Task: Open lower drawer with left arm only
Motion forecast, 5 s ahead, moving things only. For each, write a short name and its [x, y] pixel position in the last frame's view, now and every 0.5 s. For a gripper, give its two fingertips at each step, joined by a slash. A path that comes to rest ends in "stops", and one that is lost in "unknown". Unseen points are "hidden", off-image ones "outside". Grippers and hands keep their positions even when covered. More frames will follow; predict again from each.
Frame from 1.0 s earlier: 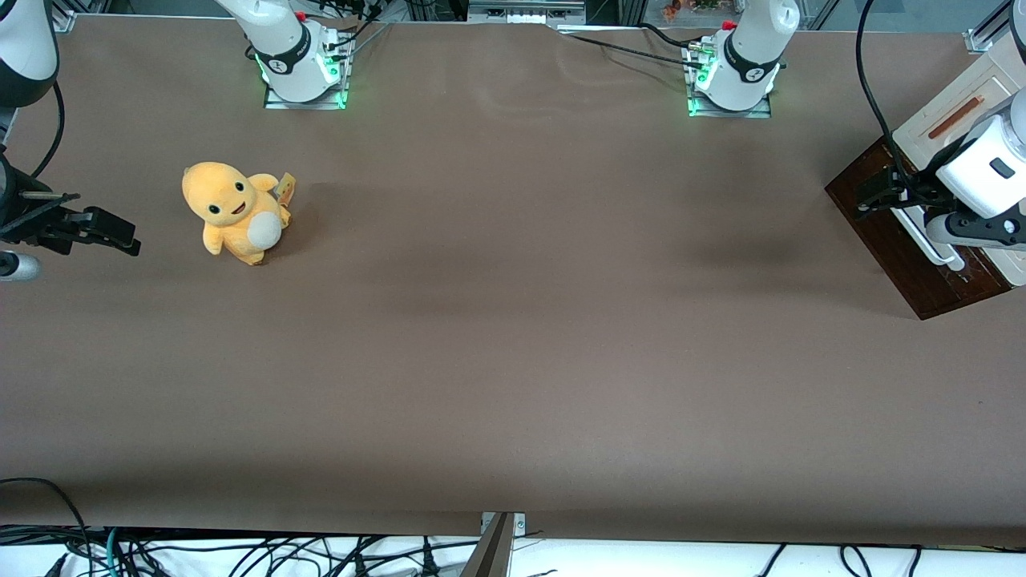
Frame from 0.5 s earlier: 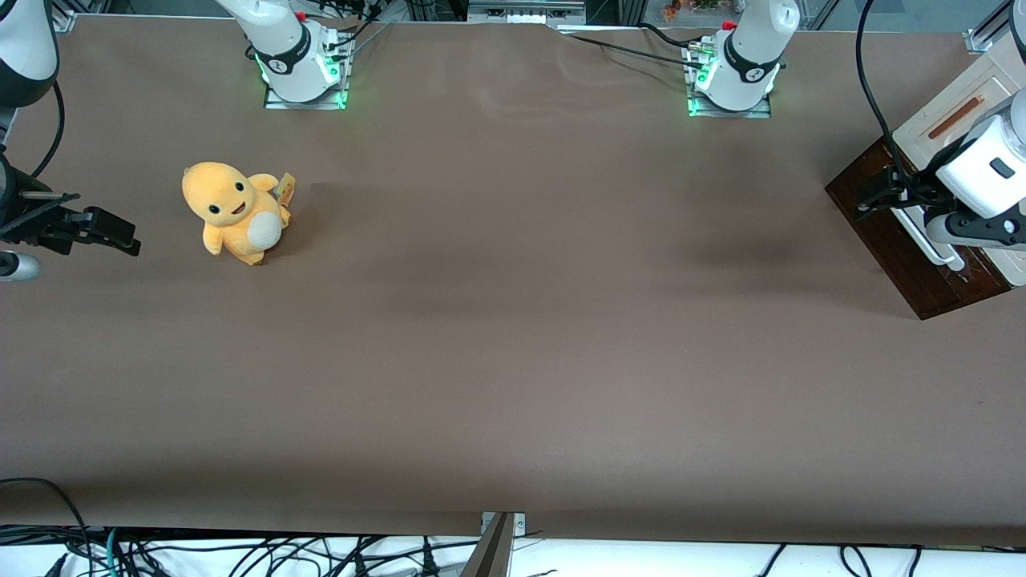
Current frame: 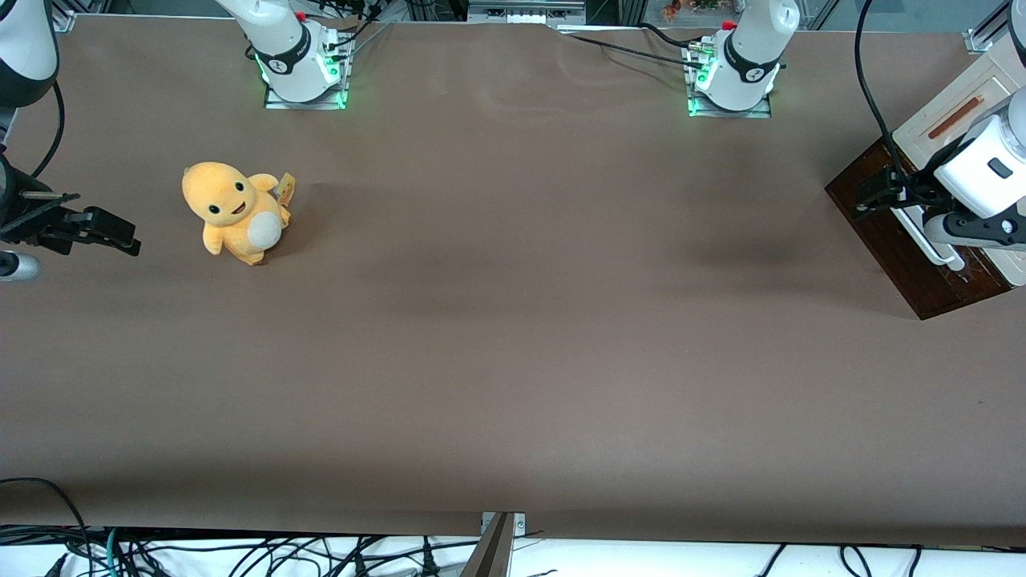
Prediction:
gripper: [855, 214]/[920, 220] [854, 214]/[920, 221] [854, 214]/[919, 221] [837, 231]/[898, 234] [851, 258]/[912, 252] [876, 253]/[934, 245] [889, 252]/[944, 246] [904, 248]/[945, 244] [929, 244]/[943, 242] [924, 246]/[938, 245] [910, 253]/[923, 252]

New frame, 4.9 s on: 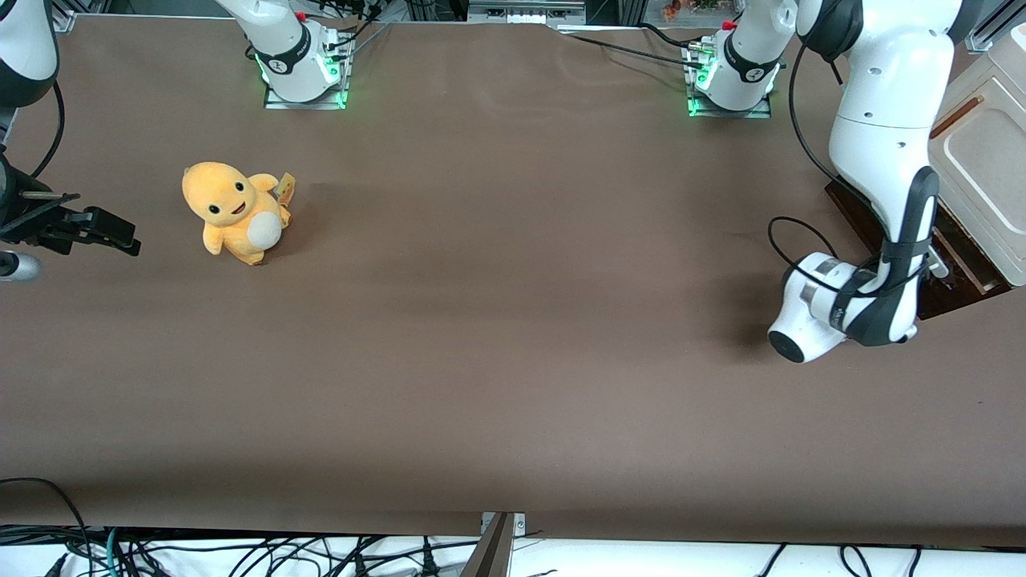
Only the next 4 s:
dark wooden lower drawer with white handle: [951, 220] [932, 226] stops
gripper: [913, 252]/[926, 251] [896, 258]/[909, 257] [885, 263]/[899, 262] [867, 269]/[912, 268] [818, 289]/[871, 277] [814, 315]/[863, 294] [870, 306]/[925, 302] [876, 204]/[940, 207] [873, 202]/[937, 205]

